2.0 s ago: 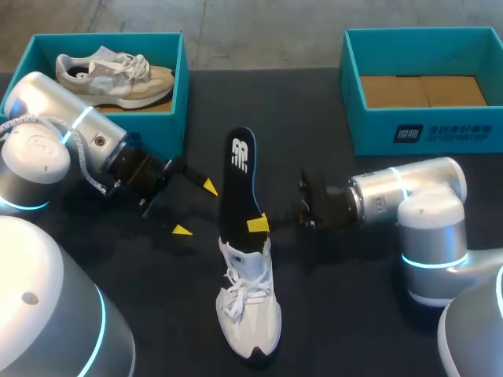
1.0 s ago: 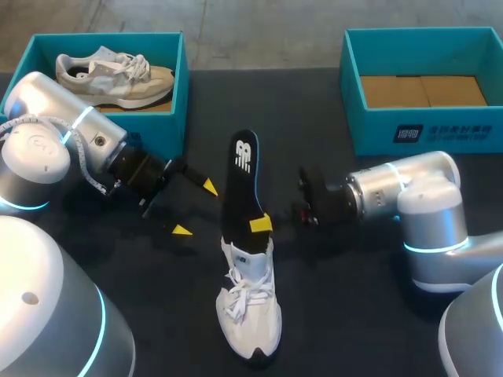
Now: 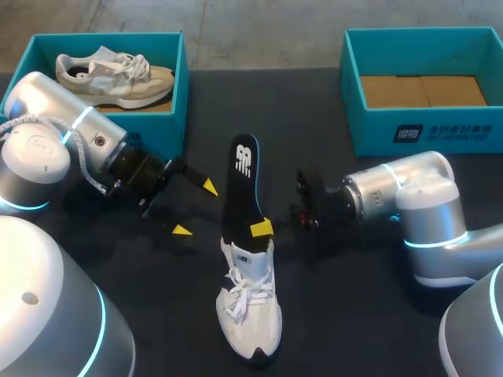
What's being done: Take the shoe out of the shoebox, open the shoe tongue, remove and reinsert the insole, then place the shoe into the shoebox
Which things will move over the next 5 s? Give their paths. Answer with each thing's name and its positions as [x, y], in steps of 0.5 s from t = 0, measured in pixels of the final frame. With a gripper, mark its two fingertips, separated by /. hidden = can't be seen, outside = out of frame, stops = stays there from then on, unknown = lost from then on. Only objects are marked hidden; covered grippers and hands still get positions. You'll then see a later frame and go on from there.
robot's right gripper: [251, 232]/[251, 232] [248, 231]/[248, 230] [247, 230]/[247, 230] [247, 229]/[246, 228] [244, 227]/[245, 225] [245, 225]/[246, 222] [239, 222]/[242, 219] [233, 222]/[235, 219] [230, 221]/[232, 219] stops

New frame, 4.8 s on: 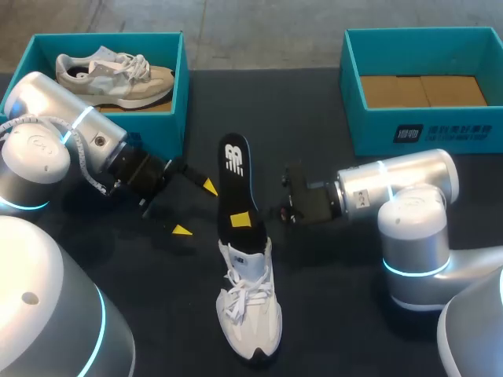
black insole: [239, 209] [241, 212] [241, 218] [240, 225] [240, 227] [242, 228] [243, 228] [242, 228] [242, 232] [242, 245] [242, 251]
robot's right gripper: [232, 222]/[232, 221] [234, 225]/[234, 224] [234, 231]/[234, 231] [233, 239]/[234, 239] [235, 245]/[235, 245] [233, 240]/[234, 237] [231, 225]/[233, 222] [232, 216]/[232, 216] [231, 221]/[232, 220] [231, 236]/[232, 236] [231, 245]/[231, 245]

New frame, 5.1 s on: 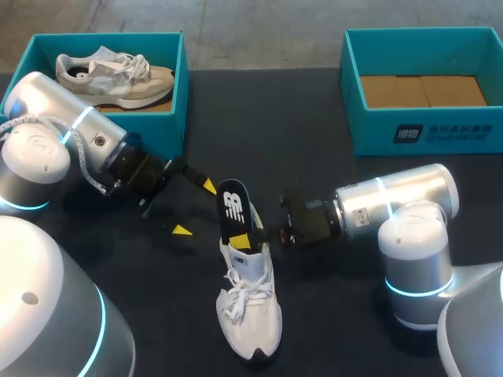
black insole: [242, 252] [244, 251] [244, 252] [245, 258] [245, 266] [246, 268] [246, 269] [247, 273] [248, 276] stops
robot's right gripper: [231, 244]/[231, 243] [229, 228]/[230, 224] [228, 221]/[228, 220] [229, 231]/[229, 231] [228, 245]/[228, 244] [226, 230]/[228, 226] [227, 220]/[227, 219] [228, 233]/[228, 232] [228, 237]/[228, 236] [228, 225]/[230, 223] [229, 236]/[229, 236]

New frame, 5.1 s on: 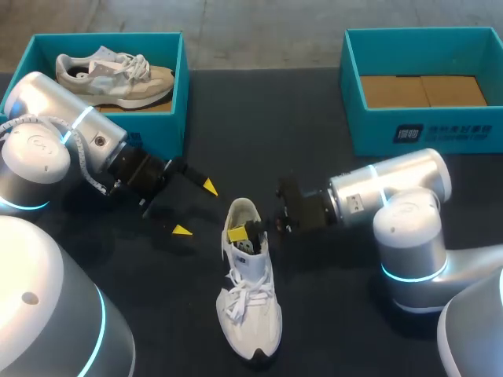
robot's left gripper: [214, 197]/[192, 231] [214, 197]/[192, 231] [214, 197]/[192, 231] [214, 197]/[192, 231] [214, 197]/[192, 231] [214, 197]/[192, 231] [214, 197]/[192, 231] [205, 193]/[183, 228] [173, 182]/[151, 216] [161, 177]/[139, 210] [158, 176]/[135, 209]
robot's right gripper: [229, 237]/[229, 237] [224, 219]/[228, 212] [225, 214]/[230, 207] [239, 223]/[246, 216] [254, 225]/[264, 220] [255, 217]/[255, 216] [253, 214]/[253, 214] [247, 216]/[247, 216] [236, 217]/[236, 217] [231, 222]/[231, 222] [230, 226]/[230, 226]

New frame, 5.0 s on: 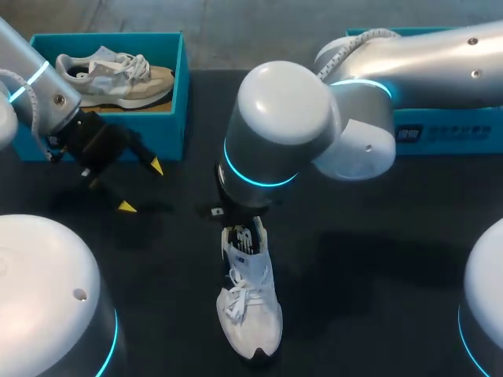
robot's right gripper: [230, 226]/[230, 226] [241, 222]/[241, 222] [243, 220]/[243, 220] [248, 220]/[248, 220] [253, 226]/[253, 226] [251, 235]/[251, 235] [249, 232]/[249, 232] [252, 230]/[252, 230] [251, 239]/[251, 239] [246, 240]/[246, 240] [242, 245]/[242, 245]

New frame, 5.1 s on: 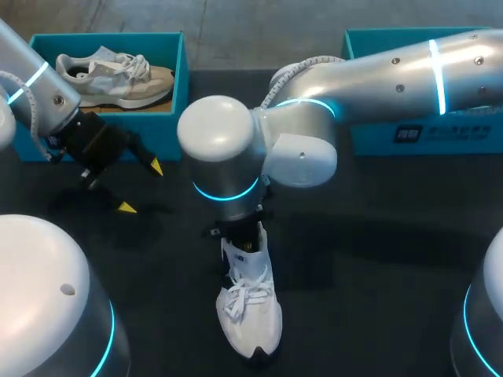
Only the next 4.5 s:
robot's right gripper: [242, 245]/[242, 245] [243, 237]/[243, 237] [247, 240]/[247, 240] [244, 249]/[244, 249] [231, 253]/[251, 250] [221, 254]/[257, 250] [215, 263]/[260, 260] [214, 265]/[260, 262] [212, 265]/[260, 259] [215, 276]/[241, 271]

